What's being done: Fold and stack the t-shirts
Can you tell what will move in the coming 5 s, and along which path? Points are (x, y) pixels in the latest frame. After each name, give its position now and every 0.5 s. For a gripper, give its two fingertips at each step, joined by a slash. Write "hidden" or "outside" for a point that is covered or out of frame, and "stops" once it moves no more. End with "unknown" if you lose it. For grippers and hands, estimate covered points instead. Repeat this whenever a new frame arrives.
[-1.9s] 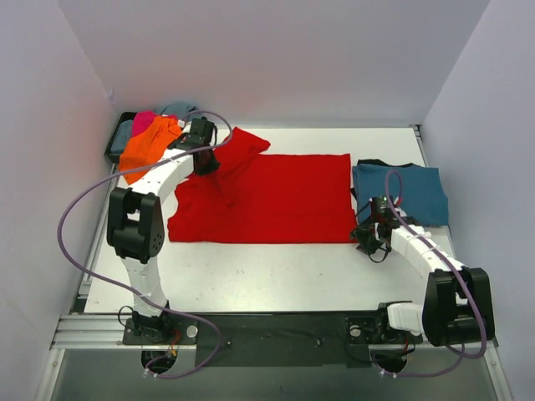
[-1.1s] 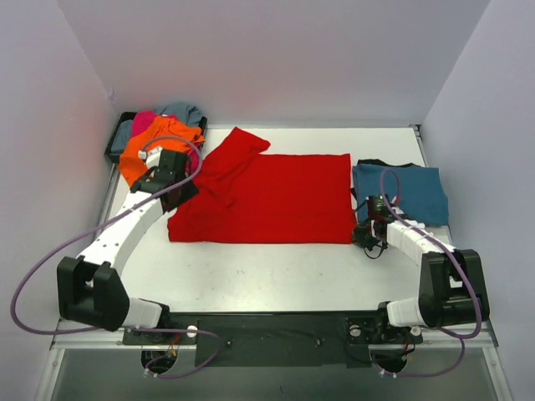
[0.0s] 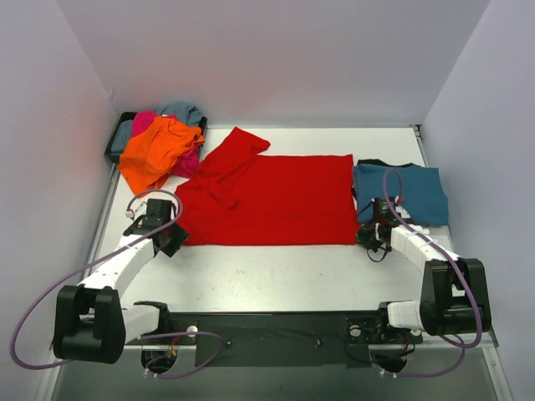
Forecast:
red t-shirt: (266, 196) (266, 196) (266, 209) (266, 222) (265, 230) stops
robot's left gripper: (178, 247)/(185, 239) (180, 241)/(180, 241) (166, 212)/(166, 212) (171, 265)/(171, 265) (153, 260)/(167, 241) (182, 238)/(190, 230) (185, 234)/(193, 226) (186, 237)/(194, 228) (183, 235)/(192, 227) (189, 191)/(199, 184) (211, 147)/(224, 141)
robot's right gripper: (357, 240)/(359, 242) (356, 241)/(358, 243) (367, 214)/(368, 216) (366, 270)/(368, 272) (346, 242)/(360, 251) (253, 226)/(266, 222) (221, 232)/(230, 223) (224, 223)/(225, 221) (239, 210)/(246, 206) (278, 204)/(285, 204) (300, 204)/(307, 205)

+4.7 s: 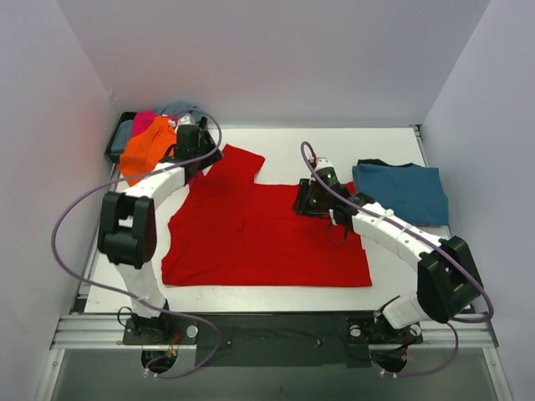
robot's left gripper: (207, 161)/(220, 153) (212, 143)/(224, 138) (223, 147)/(229, 144) (227, 145)/(227, 145) (222, 139)/(222, 139) (221, 135)/(221, 135) (221, 135)/(221, 135) (219, 138)/(219, 138) (218, 127)/(218, 127) (215, 145)/(215, 145) (200, 145)/(200, 145)
robot's right gripper: (294, 207)/(301, 207) (306, 202)/(313, 203) (325, 197)/(332, 200) (334, 183)/(344, 187) (342, 178)/(350, 181) (353, 183)/(361, 186) (353, 185)/(359, 188) (353, 185)/(355, 186) (354, 188)/(356, 189) (357, 196)/(360, 197) (361, 205)/(364, 206)

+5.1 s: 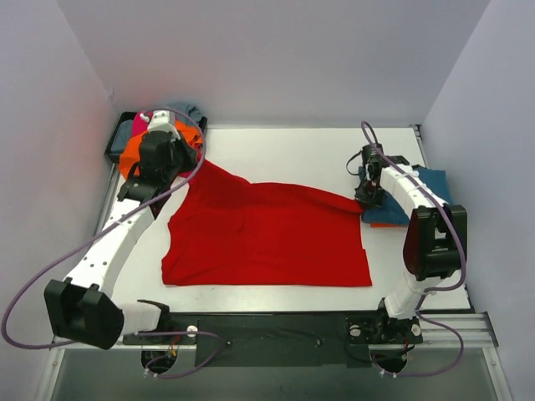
red t-shirt: (262, 234) (263, 243) (264, 246) stops
robot's left gripper: (195, 151)/(195, 151) (192, 176)/(192, 176) (179, 197)/(179, 197) (181, 233)/(181, 233) (193, 253)/(193, 253) (206, 270)/(206, 270) (196, 258)/(211, 253) (185, 231)/(197, 224) (195, 218)/(204, 210) (190, 219)/(199, 211) (187, 213)/(195, 205)
robot's right gripper: (363, 207)/(365, 208) (369, 215)/(371, 216) (368, 230)/(370, 232) (361, 235)/(373, 241) (343, 220)/(357, 225) (325, 224)/(339, 227) (351, 233)/(358, 236) (355, 247)/(361, 249) (357, 238)/(360, 240) (354, 237)/(359, 240) (253, 218)/(263, 219)

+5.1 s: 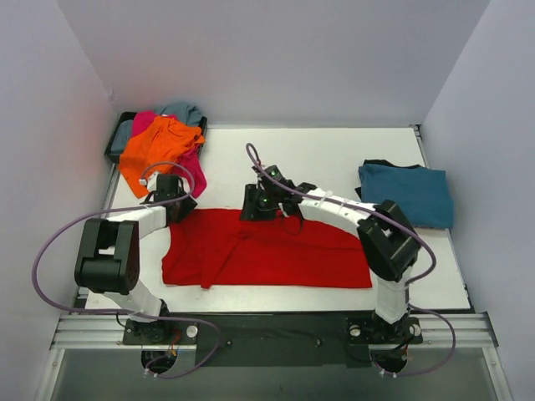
red t-shirt: (265, 248) (264, 248) (264, 247) (263, 247) (263, 247) (263, 247) (262, 247) (262, 247) (271, 245) (291, 243) (291, 224)
robot's left gripper: (186, 213)/(194, 205) (186, 207)/(194, 199) (185, 207)/(193, 200) (184, 207)/(192, 200) (184, 197)/(194, 189) (192, 223)/(201, 217) (192, 213)/(192, 213) (200, 230)/(200, 230) (220, 219)/(220, 219) (268, 183)/(268, 183) (272, 159)/(272, 159)
robot's right gripper: (241, 218)/(251, 218) (209, 226)/(217, 226) (219, 244)/(226, 243) (253, 259)/(260, 258) (242, 246)/(249, 244) (240, 268)/(244, 267) (257, 248)/(260, 247) (324, 265)/(326, 264) (321, 278)/(323, 278) (284, 279)/(287, 278) (310, 266)/(312, 266)

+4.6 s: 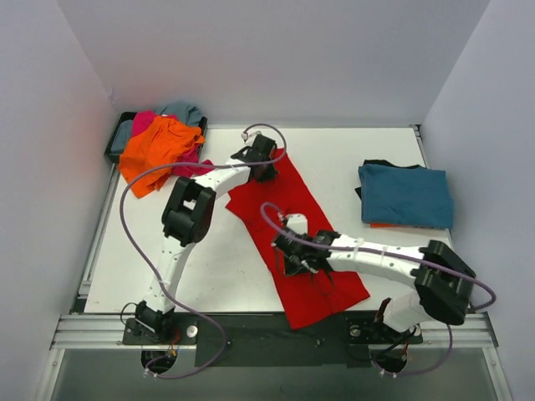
red t-shirt: (295, 242) (290, 219) (277, 219) (273, 219) (273, 218) (273, 218) (273, 218) (273, 218) (276, 214) (273, 219) (273, 221)
robot's left gripper: (271, 177)/(271, 177) (273, 158)/(273, 158) (283, 160)/(283, 160) (290, 156)/(291, 156) (259, 167)/(267, 166) (222, 261)/(231, 259) (226, 294)/(234, 292) (234, 291)/(234, 291) (242, 259)/(242, 259) (235, 295)/(235, 295) (232, 299)/(232, 299)
robot's right gripper: (288, 269)/(290, 269) (306, 271)/(308, 271) (263, 271)/(266, 270) (288, 259)/(299, 258) (310, 289)/(319, 290) (312, 298)/(316, 298) (313, 299)/(315, 299) (314, 296)/(316, 296) (311, 269)/(321, 271) (311, 296)/(320, 298) (307, 294)/(316, 296)

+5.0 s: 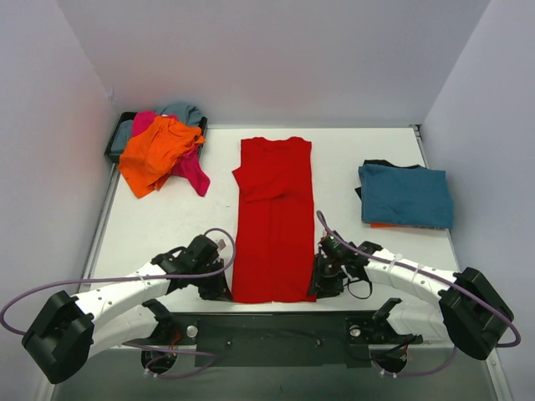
red t-shirt: (273, 221) (273, 220) (275, 200) (275, 193) (275, 188) (275, 188) (275, 188) (275, 188) (275, 188) (276, 196) (277, 211)
robot's left gripper: (232, 299)/(232, 299) (235, 290)/(235, 290) (238, 230)/(238, 230) (239, 204)/(239, 204) (240, 190)/(240, 190) (236, 186)/(247, 179) (232, 226)/(242, 222) (234, 234)/(242, 230) (238, 233)/(244, 230) (244, 236)/(244, 236) (239, 251)/(239, 251)
robot's right gripper: (307, 294)/(316, 296) (305, 289)/(308, 289) (308, 231)/(310, 232) (311, 208)/(313, 209) (309, 191)/(311, 192) (308, 190)/(321, 198) (312, 231)/(321, 235) (310, 234)/(317, 237) (309, 235)/(312, 236) (313, 237)/(315, 238) (324, 245)/(326, 246)

